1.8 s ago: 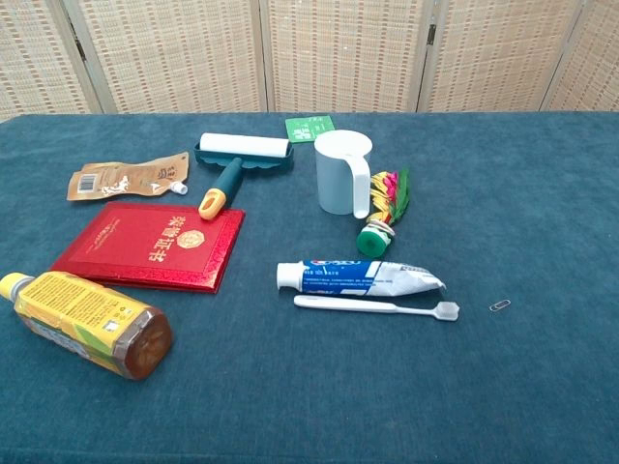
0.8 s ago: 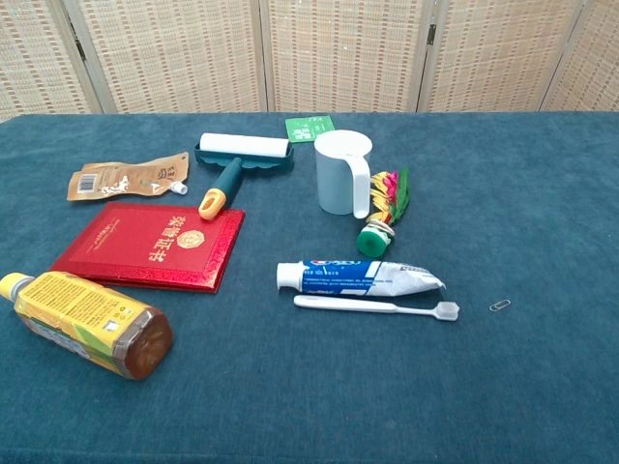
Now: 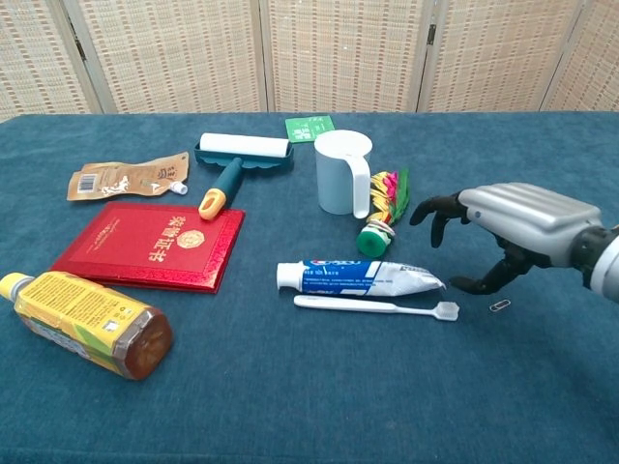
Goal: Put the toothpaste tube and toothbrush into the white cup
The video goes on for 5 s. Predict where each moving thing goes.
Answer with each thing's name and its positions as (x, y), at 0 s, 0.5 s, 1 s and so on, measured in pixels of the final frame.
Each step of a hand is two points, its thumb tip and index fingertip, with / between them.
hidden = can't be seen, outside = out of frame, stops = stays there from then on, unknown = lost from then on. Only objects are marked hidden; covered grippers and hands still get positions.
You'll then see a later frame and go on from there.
blue and white toothpaste tube: (356, 277) (356, 277) (363, 268) (399, 246) (480, 218) (546, 203) (544, 199) (463, 240) (429, 246) (427, 244) (446, 253)
five-fingered robot hand: (453, 281)/(413, 221) (411, 295)/(380, 246) (412, 282)/(388, 248) (447, 245)/(423, 222) (528, 205)/(500, 189) (594, 182)/(563, 170) (573, 177)/(537, 168) (495, 215)/(427, 157) (463, 244)/(391, 176) (445, 259)/(389, 207) (456, 275)/(406, 232)

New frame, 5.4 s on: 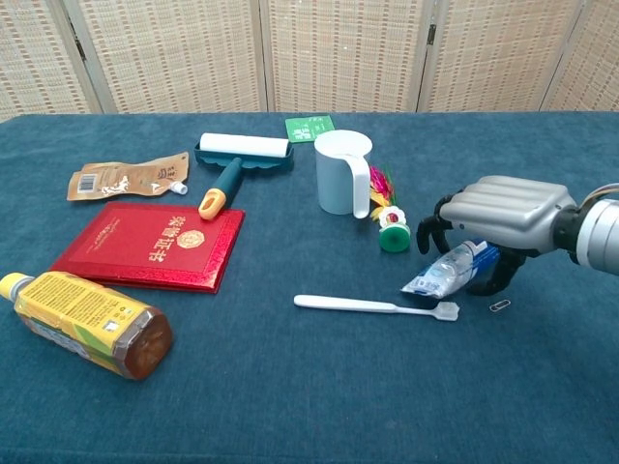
blue and white toothpaste tube: (466, 263) (471, 266) (480, 245) (468, 176) (398, 96) (349, 62) (335, 69) (334, 91) (335, 113) (337, 131) (337, 132)
five-fingered robot hand: (470, 289)/(424, 250) (463, 286)/(436, 258) (461, 258)/(448, 230) (447, 179)/(442, 143) (379, 81)/(381, 53) (331, 38)/(341, 20) (319, 44)/(334, 27) (318, 69)/(334, 50) (321, 89)/(330, 67) (325, 102)/(325, 76) (368, 63)/(365, 41)

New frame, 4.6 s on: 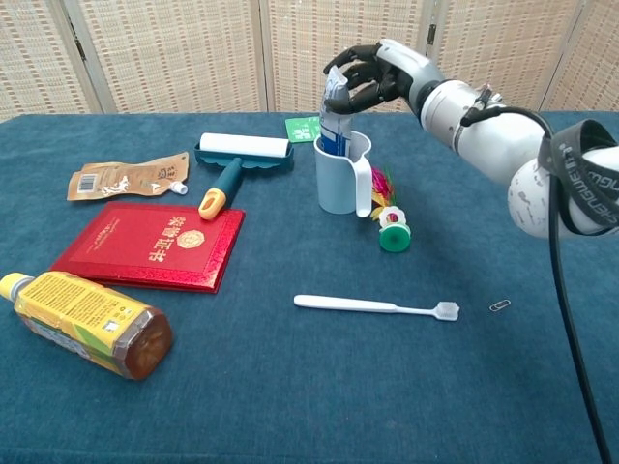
white toothbrush: (375, 306) (375, 306) (375, 306) (375, 306) (375, 306) (375, 306) (373, 308) (385, 319) (406, 303) (404, 308) (398, 322)
five-fingered robot hand: (327, 102)/(326, 72) (378, 53)/(374, 33) (426, 45)/(421, 34) (444, 196)/(442, 182) (407, 286)/(381, 264) (350, 289)/(312, 278) (343, 310)/(303, 300) (403, 343)/(355, 334) (457, 313)/(409, 302) (425, 308)/(382, 296) (413, 317)/(367, 293)

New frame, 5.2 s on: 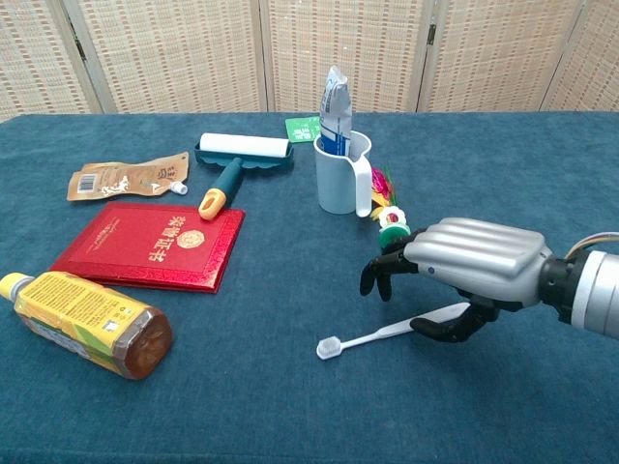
white toothbrush: (394, 330) (394, 330) (394, 330) (399, 334) (399, 311) (375, 153) (353, 84) (352, 71) (346, 77) (344, 89) (328, 137)
five-fingered robot hand: (413, 324)/(365, 292) (399, 334)/(370, 311) (400, 342)/(378, 325) (401, 341)/(392, 333) (399, 318)/(390, 309) (381, 167)/(375, 149) (354, 94)/(356, 81) (351, 79)/(354, 67) (344, 81)/(348, 70) (342, 91)/(346, 79) (344, 92)/(346, 63)

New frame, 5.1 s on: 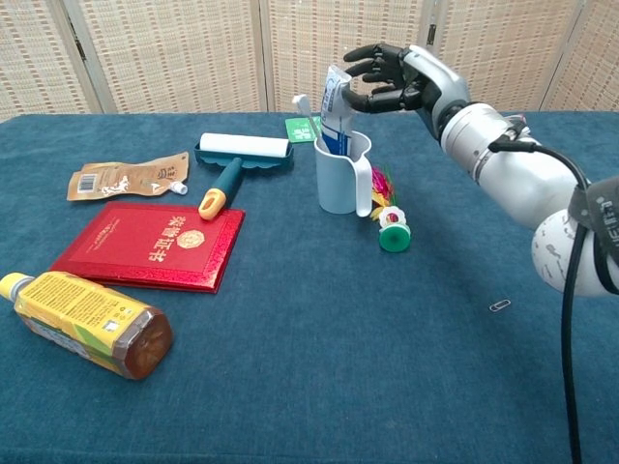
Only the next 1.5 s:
five-fingered robot hand: (344, 92)/(346, 58) (399, 79)/(387, 40) (570, 122)/(551, 76) outside

